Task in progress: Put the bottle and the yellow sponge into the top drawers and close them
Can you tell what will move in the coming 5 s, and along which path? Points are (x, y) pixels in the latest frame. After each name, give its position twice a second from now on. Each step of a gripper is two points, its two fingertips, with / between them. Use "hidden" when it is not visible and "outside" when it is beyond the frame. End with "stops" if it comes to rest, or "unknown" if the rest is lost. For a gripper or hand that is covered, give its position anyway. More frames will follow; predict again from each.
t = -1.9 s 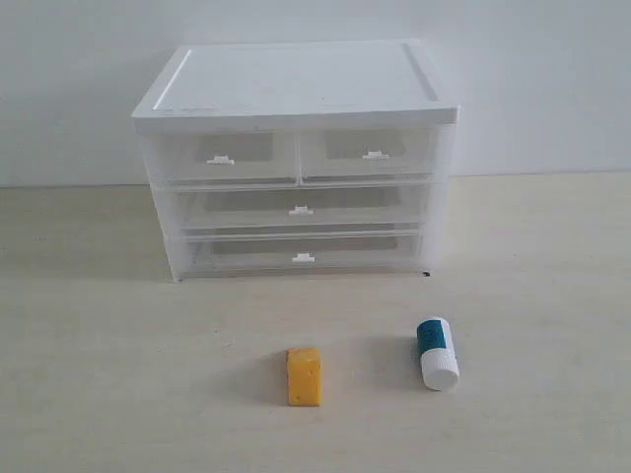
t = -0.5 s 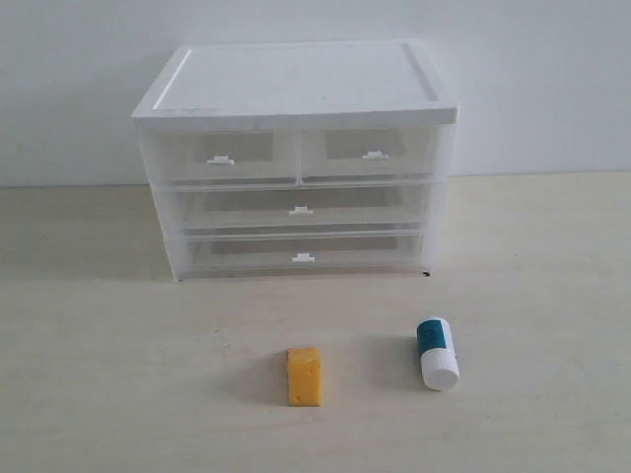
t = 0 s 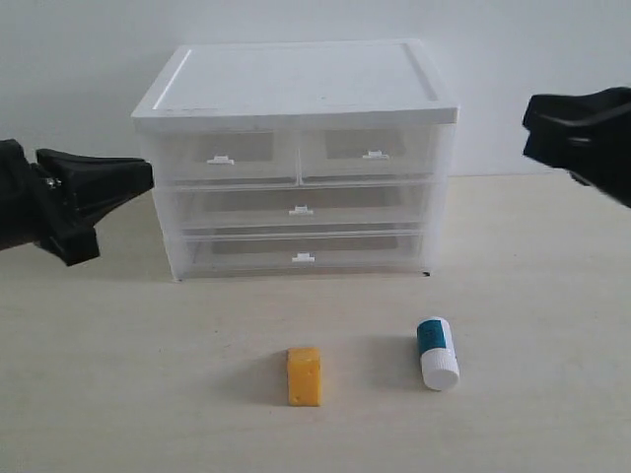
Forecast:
robot's left gripper: (160, 160)/(163, 162) (168, 169)/(171, 170) (186, 178)/(188, 179) stops
robot's right gripper: (533, 107)/(534, 107) (437, 149)/(477, 151) (402, 159)/(437, 163) (371, 147)/(402, 155) (359, 162)/(388, 173) (359, 157)/(387, 171) (342, 186)/(371, 195) (378, 144)/(402, 163) (374, 146)/(391, 169) (372, 151)/(379, 159) (370, 159)/(372, 161)

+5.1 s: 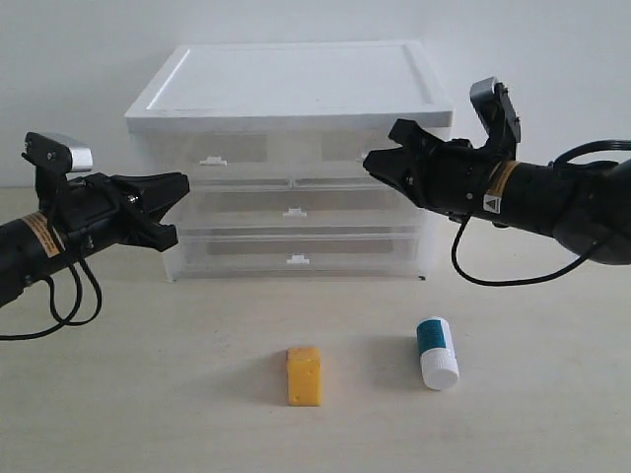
white bottle with teal label: (438, 353) (438, 353) (438, 353) (438, 353) (438, 353) (438, 353) (438, 353) (438, 353) (441, 347) (460, 319) (490, 236)
small clear plastic drawer: (362, 155) (366, 168) (364, 179) (363, 191) (362, 200) (362, 202) (360, 202) stops
robot's left gripper: (186, 179)/(188, 180) (185, 178)/(188, 179) (206, 171)/(208, 172) stops
robot's right gripper: (367, 161)/(368, 163) (366, 189)/(367, 191) (358, 216)/(359, 216) (364, 261)/(364, 262) (351, 242)/(367, 251) (349, 314)/(372, 319) (382, 364)/(412, 361) (427, 341)/(465, 336) (433, 352)/(474, 344) (452, 351)/(480, 343) (495, 273)/(529, 265)

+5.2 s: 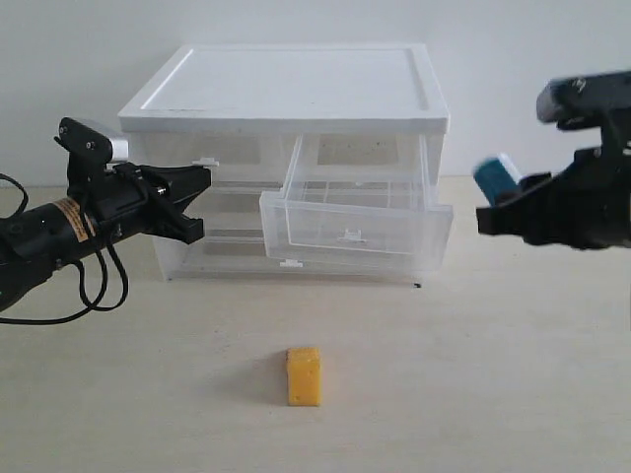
white bottle with teal label: (506, 189) (447, 178) (389, 167) (354, 180) (350, 212) (346, 216) (347, 210) (334, 203) (323, 197) (320, 191) (324, 202)
small clear plastic drawer: (356, 201) (356, 201) (356, 201) (357, 201) (358, 201) (358, 201) (357, 194) (343, 187) (332, 182) (330, 177) (334, 184)
small clear plastic drawer: (211, 159) (211, 159) (211, 159) (211, 159) (211, 159) (211, 159) (211, 159) (198, 158) (188, 158) stops
white plastic drawer cabinet: (288, 163) (288, 163) (288, 163) (288, 163) (288, 163) (288, 163) (288, 163) (273, 161) (262, 161) stops
robot's right gripper: (498, 213)/(535, 206) (333, 106)/(362, 102) (349, 171)/(370, 150) (352, 176)/(373, 152) (342, 148)/(377, 121) (315, 214)/(315, 214) (343, 274)/(343, 274) (336, 227)/(336, 227) (330, 196)/(330, 196) (315, 183)/(315, 183) (324, 243)/(324, 243)

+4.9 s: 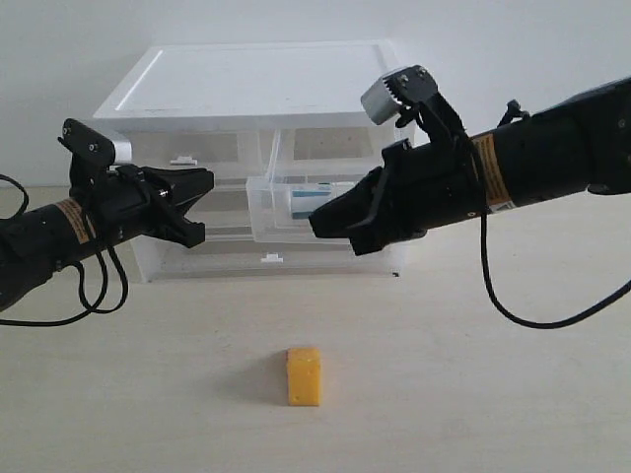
white bottle with teal label: (324, 202) (323, 202) (334, 196) (331, 179) (328, 159) (325, 155) (326, 152) stops
small clear plastic drawer: (334, 184) (334, 184) (348, 181) (343, 171) (337, 161) (335, 158) (334, 155) stops
robot's left gripper: (212, 176)/(215, 177) (212, 176)/(215, 177) (212, 175)/(215, 177) (212, 175)/(215, 177) (212, 175)/(215, 177) (212, 175)/(215, 177) (212, 175)/(215, 177) (213, 176)/(215, 177) (215, 178)/(217, 179) (203, 170)/(205, 172) (173, 133)/(206, 189)
robot's right gripper: (309, 228)/(309, 228) (386, 268)/(386, 268) (373, 199)/(373, 199) (346, 173)/(346, 173) (335, 162)/(335, 162) (330, 174)/(330, 174) (337, 179)/(337, 179) (343, 170)/(343, 170) (316, 173)/(316, 173) (359, 156)/(359, 156) (355, 159)/(355, 159)

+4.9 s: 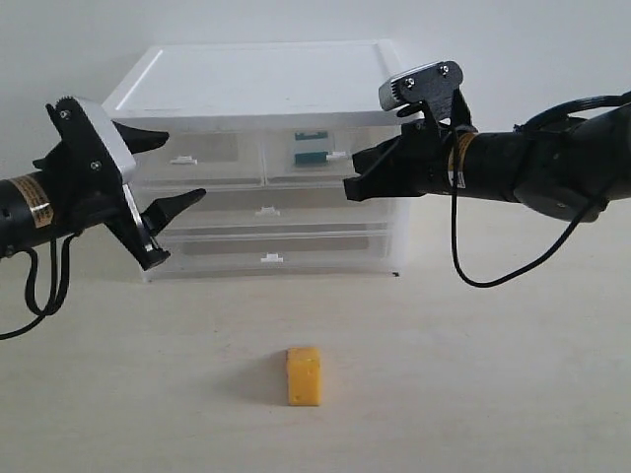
small clear plastic drawer: (188, 158) (188, 158) (187, 158) (184, 158) (182, 161) (181, 162) (182, 161) (182, 160) (181, 161) (176, 170) (172, 176)
robot's left gripper: (172, 134)/(207, 188) (175, 143)/(194, 185) (184, 152)/(190, 162) (188, 160)/(189, 164) (201, 191)/(202, 195) (173, 156)/(193, 211) (182, 154)/(189, 177) (167, 142)/(177, 173) (181, 155)/(183, 160) (171, 174)/(172, 179) (174, 194)/(176, 199)
robot's right gripper: (356, 158)/(356, 158) (358, 165)/(358, 165) (347, 162)/(347, 162) (344, 160)/(344, 160) (326, 144)/(326, 144) (328, 145)/(328, 145) (328, 146)/(328, 146) (329, 146)/(329, 146) stops

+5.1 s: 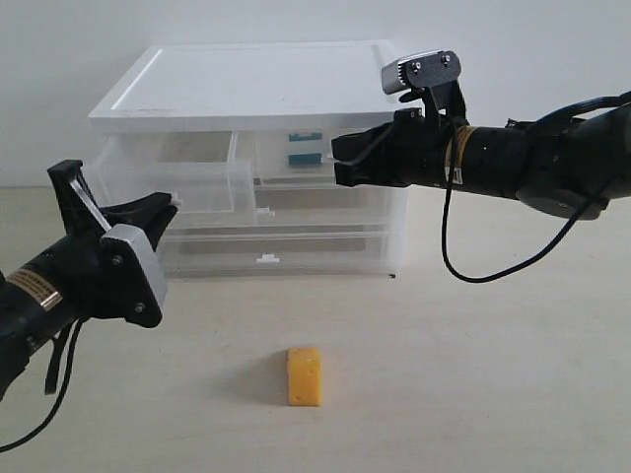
yellow sponge: (304, 376) (304, 376) (304, 376) (304, 376) (304, 376) (304, 376) (304, 377) (306, 377) (314, 385) (313, 348) (102, 129)
robot's left gripper: (172, 198)/(173, 203) (167, 206)/(168, 211) (188, 206)/(206, 260) (210, 235)/(230, 286) (209, 281)/(256, 333) (219, 345)/(264, 386) (284, 349)/(328, 396) (304, 362)/(364, 384) (316, 389)/(362, 401) (329, 362)/(365, 387) (120, 76)/(148, 131)

